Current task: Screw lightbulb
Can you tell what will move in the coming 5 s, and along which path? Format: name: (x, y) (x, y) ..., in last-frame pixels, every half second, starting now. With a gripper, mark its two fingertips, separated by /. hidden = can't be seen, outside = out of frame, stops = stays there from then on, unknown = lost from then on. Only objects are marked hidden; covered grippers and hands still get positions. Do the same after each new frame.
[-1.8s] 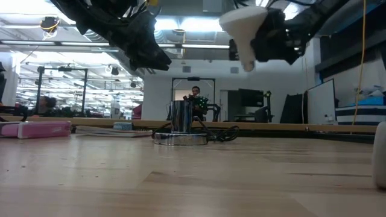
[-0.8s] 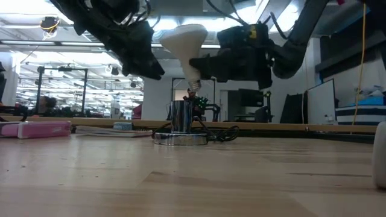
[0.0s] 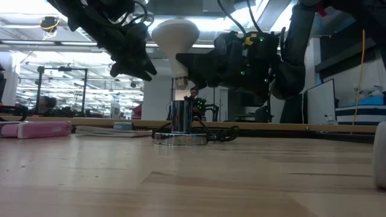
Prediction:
white light bulb: (177, 47) (179, 40) (176, 31) (170, 35) (162, 56) (170, 56) (178, 52) (172, 60) (171, 66) stops
chrome lamp socket: (181, 125) (181, 125) (181, 125) (181, 125) (181, 125) (181, 125) (181, 125) (181, 125) (177, 125) (173, 125) (172, 125)
robot's left gripper: (151, 79)/(155, 73) (150, 79)/(155, 74) (150, 79)/(155, 74) (149, 81)/(153, 76) (131, 94)/(134, 91) (129, 94)/(129, 90) (133, 92)/(133, 87) (143, 81)/(143, 75) (144, 76)/(142, 68) (149, 71)/(148, 63) (149, 71)/(148, 63)
robot's right gripper: (176, 56)/(172, 62) (178, 49)/(173, 54) (175, 39)/(170, 45) (175, 35)/(167, 41) (164, 61)/(160, 68) (171, 68)/(166, 75) (178, 56)/(176, 64) (168, 70)/(170, 76) (168, 81)/(170, 86) stops

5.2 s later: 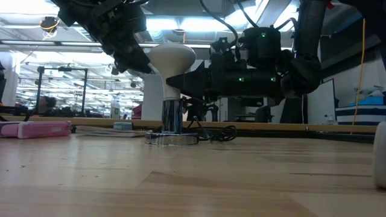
white light bulb: (173, 69) (172, 69) (169, 69) (169, 69) (155, 89) (132, 115) (128, 114) (128, 114) (121, 115) (114, 116) (107, 117)
robot's left gripper: (149, 71)/(147, 63) (149, 71)/(147, 63) (149, 71)/(147, 63) (149, 71)/(146, 64) (149, 71)/(146, 64) (150, 72)/(148, 66) (154, 54)/(155, 50) (148, 86)/(152, 85) (131, 107)/(137, 104) (114, 108)/(118, 104) (115, 108)/(120, 104)
robot's right gripper: (167, 85)/(169, 89) (159, 101)/(163, 106) (156, 101)/(161, 105) (156, 100)/(160, 104) (157, 103)/(160, 107) (157, 100)/(159, 106) (154, 75)/(157, 84) (155, 65)/(158, 75) (155, 63)/(157, 74) (155, 62)/(157, 73) (132, 24)/(136, 39)

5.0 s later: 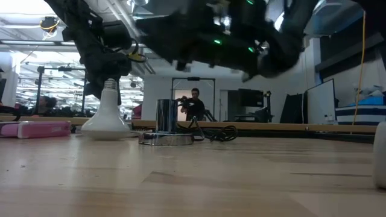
white light bulb: (107, 117) (107, 117) (107, 117) (106, 117) (92, 116) (89, 116) (89, 116) (93, 116) (94, 116) (88, 116) (89, 116)
robot's left gripper: (115, 108)/(120, 104) (125, 93)/(130, 88) (120, 85)/(123, 78) (120, 93)/(123, 86) (111, 96)/(114, 89) (122, 61)/(123, 56) (75, 64)/(75, 59) (88, 82)/(88, 77) (121, 77)/(122, 75) (91, 51)/(91, 50) (101, 83)/(101, 82)
robot's right gripper: (132, 24)/(136, 39) (103, 51)/(113, 57) (91, 74)/(103, 79) (100, 102)/(113, 105) (104, 103)/(118, 105) (103, 103)/(116, 104) (98, 93)/(111, 95) (95, 81)/(109, 85) (95, 81)/(110, 85) (97, 85)/(112, 88) (97, 79)/(111, 83)

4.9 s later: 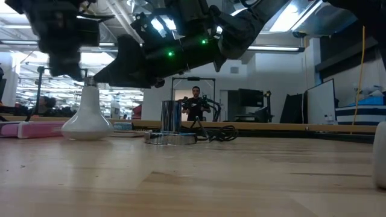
robot's left gripper: (87, 82)/(87, 81) (110, 80)/(111, 80) (68, 92)/(68, 92) (118, 95)/(118, 95) (124, 50)/(124, 50) (49, 34)/(49, 34) outside outside outside outside outside
robot's right gripper: (97, 79)/(111, 83) (95, 77)/(109, 82) (93, 75)/(107, 80) (99, 64)/(111, 70) (100, 58)/(111, 64) (110, 66)/(119, 70) (118, 62)/(123, 65) (124, 71)/(124, 71) (121, 68)/(121, 67) stops

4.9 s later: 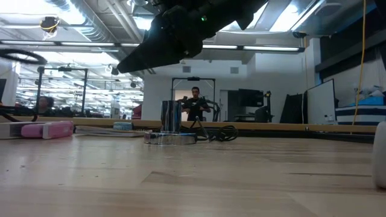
white light bulb: hidden hidden hidden hidden hidden (41, 112) (94, 115) (93, 116) (77, 118) (55, 118) (30, 117)
robot's left gripper: outside outside outside outside outside (123, 116)/(118, 108) (139, 116)/(130, 115) (140, 127)/(126, 126) (128, 127)/(111, 123) (85, 123)/(56, 113) (0, 79)/outside
robot's right gripper: (121, 68)/(121, 66) (120, 67)/(120, 66) (119, 66)/(120, 65) (119, 66)/(120, 65) (140, 18)/(142, 16) (173, 23)/(174, 17) (181, 30)/(180, 23) (182, 32)/(181, 25) (182, 32)/(182, 25) (183, 33)/(182, 26) (186, 37)/(185, 30)

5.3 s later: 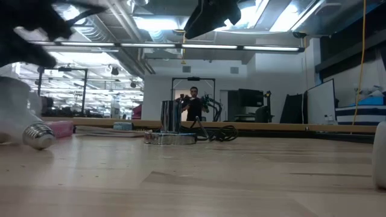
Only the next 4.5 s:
white light bulb: (14, 116) (32, 117) (50, 117) (68, 118) (91, 119) (112, 119) (118, 121) (122, 121) stops
pink and white case: (42, 130) (46, 130) (50, 130) (54, 130) stops
robot's left gripper: outside (24, 134)/outside (43, 116)/(22, 117) (49, 93)/(42, 95) (71, 116)/(66, 119) (73, 119)/(80, 117) (103, 113)/(117, 107) (108, 134)/(122, 132) (110, 139)/(120, 141) (117, 138)/(122, 139)
robot's right gripper: (187, 37)/(185, 30) (186, 37)/(185, 30) (187, 38)/(186, 31) (189, 39)/(187, 32) (189, 39)/(187, 32) (195, 45)/(195, 37) (230, 82)/(227, 71) (241, 96)/(238, 84) (244, 100)/(240, 89) (243, 103)/(238, 94)

